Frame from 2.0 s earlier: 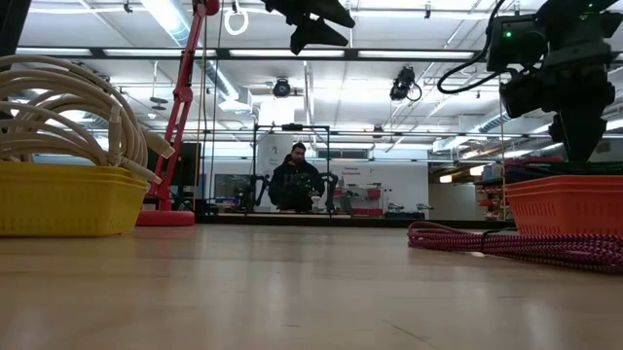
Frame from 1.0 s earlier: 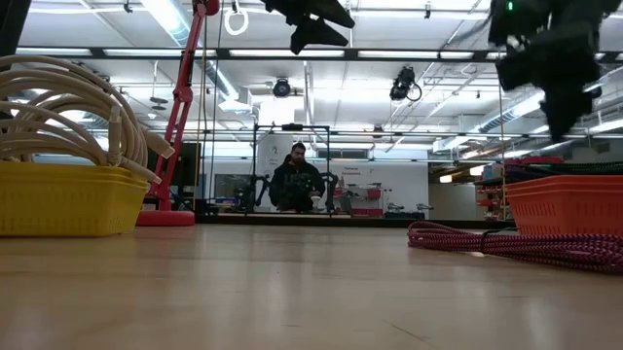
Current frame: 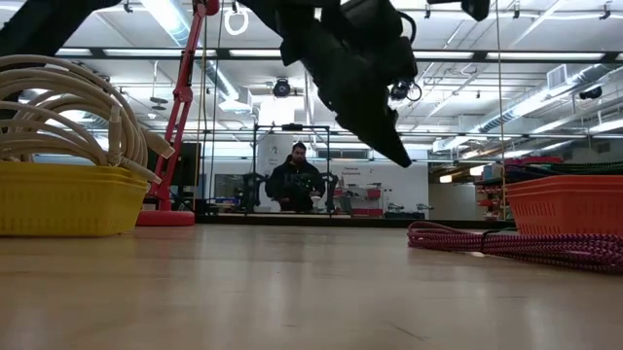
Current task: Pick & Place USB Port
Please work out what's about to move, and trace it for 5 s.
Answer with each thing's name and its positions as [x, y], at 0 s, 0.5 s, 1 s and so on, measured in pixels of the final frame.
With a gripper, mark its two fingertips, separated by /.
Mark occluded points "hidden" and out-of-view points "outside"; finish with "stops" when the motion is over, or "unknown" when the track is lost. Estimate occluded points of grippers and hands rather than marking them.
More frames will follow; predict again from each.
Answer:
pink braided cable bundle: [521, 246] [521, 246] [531, 247] [526, 244] [522, 242] [468, 199] [366, 116] hidden hidden hidden hidden
robot's left gripper: [413, 158]/[409, 151] [406, 217]/[396, 215] [431, 226]/[423, 228] [443, 221]/[435, 221] [440, 255]/[440, 255] [404, 192]/[404, 192] [322, 96]/[323, 96] outside outside outside outside
robot's right gripper: outside/[429, 3] outside outside outside outside outside/[411, 8] [415, 6]/[419, 25] outside/[404, 5] outside outside outside

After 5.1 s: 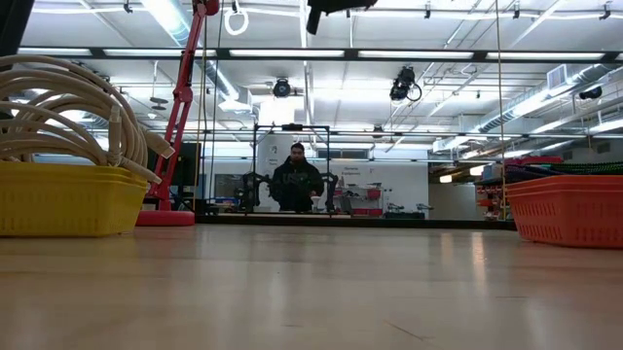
pink braided cable bundle: hidden [376, 2] [378, 4] [458, 48] [519, 80] [549, 122] [561, 129] [564, 146] [566, 152] [555, 158] [558, 162]
robot's left gripper: outside outside outside [360, 32]/[368, 14] [360, 33]/[368, 16] [356, 42]/[363, 26] stops
robot's right gripper: outside outside outside [436, 26]/[436, 27] [500, 55]/[500, 56] [510, 110]/[511, 110] [530, 109]/[530, 110] [532, 129]/[532, 130] [529, 128]/[529, 133] [534, 129]/[535, 138] [553, 140]/[554, 147]

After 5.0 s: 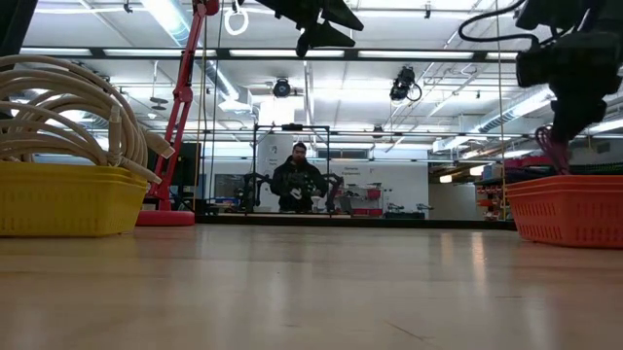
robot's left gripper: [355, 43]/[363, 28] [355, 43]/[363, 28] [355, 43]/[363, 28] [351, 50]/[357, 34] [242, 87]/[237, 70] [120, 102]/[91, 78] [21, 92]/outside outside outside outside [155, 206]/[154, 205]
robot's right gripper: [553, 140]/[554, 147] [560, 137]/[562, 149] [553, 134]/[556, 145] [515, 86]/[521, 96] [469, 34]/[473, 49] [465, 37]/[468, 54] [467, 23]/[465, 42] [462, 14]/[460, 34] [463, 16]/[461, 36] [462, 19]/[460, 38] [460, 21]/[458, 40]

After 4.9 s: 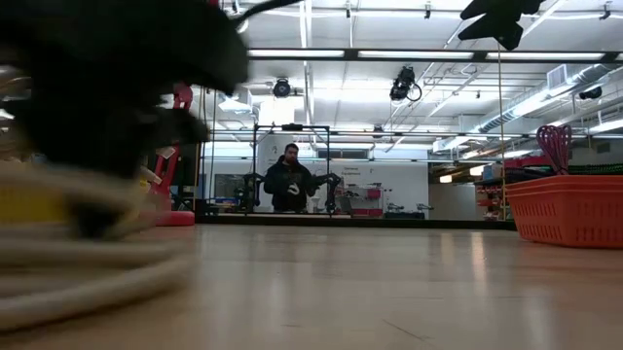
white coiled USB cable: [76, 251] [273, 103] [265, 27] [187, 37] [113, 45] [58, 61] [56, 68] [59, 79] [58, 96] [60, 108] [60, 111]
robot's left gripper: [83, 239]/[81, 239] [277, 80]/[277, 80] outside [193, 24]/[194, 24] [114, 38]/[115, 37] [33, 74]/[34, 73] [13, 78]/[14, 78] [21, 87]/[22, 86] [9, 107]/[9, 107] [32, 117]/[34, 116] [29, 115]/[35, 113]
robot's right gripper: [461, 20]/[459, 39] [459, 27]/[457, 45] [460, 33]/[458, 49] [462, 35]/[460, 51] [462, 39]/[461, 54] [459, 37]/[458, 53] [459, 38]/[458, 53] [459, 38]/[458, 53] [456, 39]/[456, 54] [448, 45]/[447, 59] [447, 44]/[447, 58]

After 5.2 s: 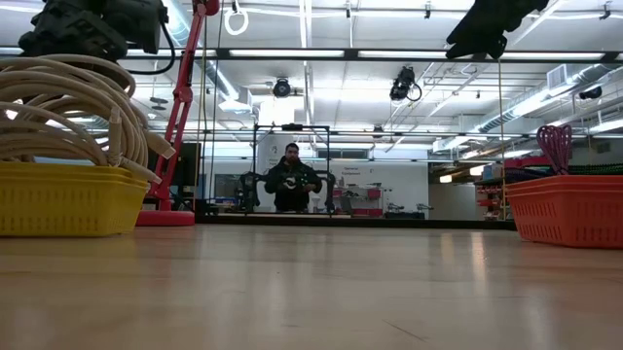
robot's left gripper: [32, 115]/[38, 113] [64, 87]/[69, 85] [192, 11]/[193, 8] outside [132, 13]/[131, 8] [123, 74]/[123, 70] [149, 117]/[149, 112] [168, 69]/[167, 64] [166, 71]/[165, 66] [153, 59]/[152, 53] [154, 62]/[152, 57]
robot's right gripper: [447, 44]/[447, 58] [447, 44]/[447, 58] outside outside outside [511, 8]/[492, 41] [506, 60]/[490, 90] [504, 69]/[488, 98] [528, 58]/[504, 89] stops

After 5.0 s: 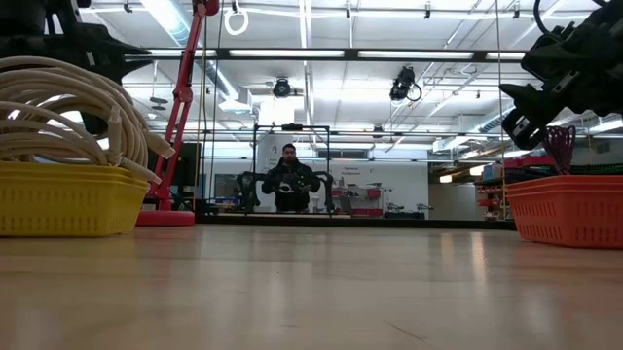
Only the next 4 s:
robot's left gripper: [154, 62]/[152, 57] [165, 97]/[164, 92] [158, 106]/[158, 101] [160, 97]/[159, 92] stops
robot's right gripper: [528, 58]/[504, 88] outside/[555, 8] outside stops

